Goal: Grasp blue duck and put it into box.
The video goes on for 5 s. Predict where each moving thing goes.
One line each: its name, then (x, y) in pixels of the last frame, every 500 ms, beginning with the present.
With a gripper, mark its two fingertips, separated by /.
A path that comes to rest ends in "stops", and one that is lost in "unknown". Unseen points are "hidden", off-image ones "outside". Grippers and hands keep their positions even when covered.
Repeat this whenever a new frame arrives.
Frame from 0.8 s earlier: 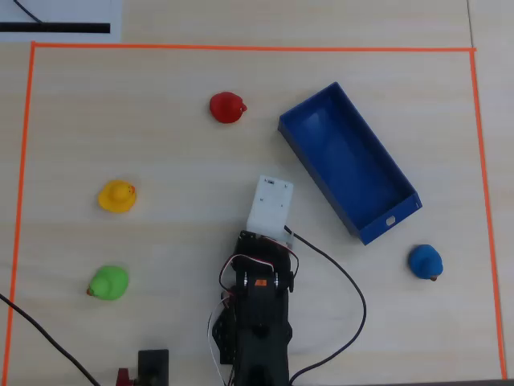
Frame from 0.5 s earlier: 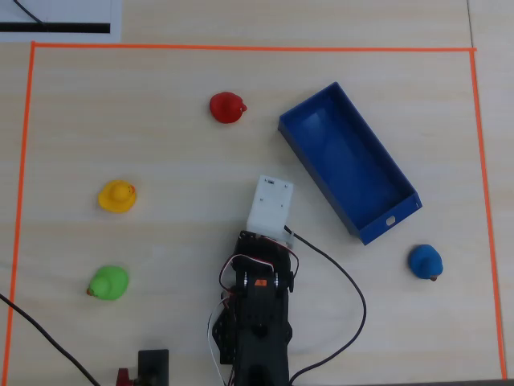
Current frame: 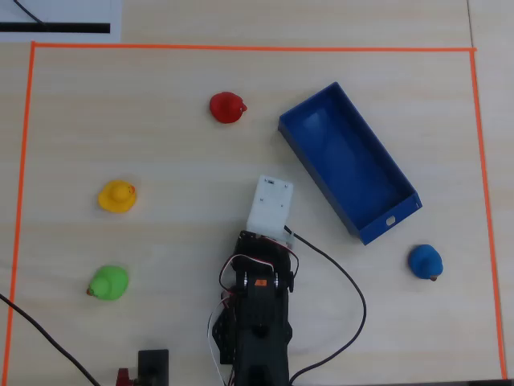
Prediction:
gripper: (259, 238)/(258, 238) (255, 238)/(254, 238) (255, 238)/(252, 237) (270, 224)/(267, 223) (427, 182)/(407, 156) (475, 221)/(457, 188) (498, 260)/(479, 224) (466, 265)/(446, 233) (452, 266)/(432, 235) (443, 273)/(420, 245) (440, 277)/(431, 266)

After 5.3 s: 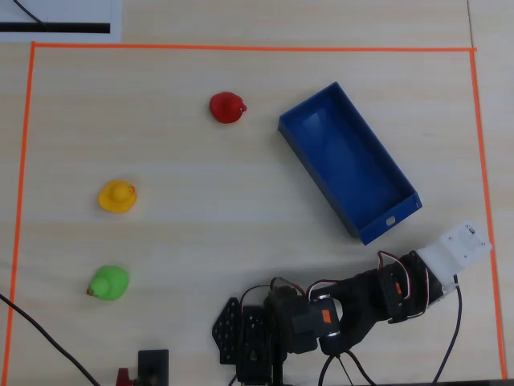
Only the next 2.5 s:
gripper: (435, 277)/(430, 270) (425, 201)/(421, 194) (350, 160)/(346, 155) (349, 153)/(327, 125) (251, 199)/(251, 199) (242, 238)/(242, 238)

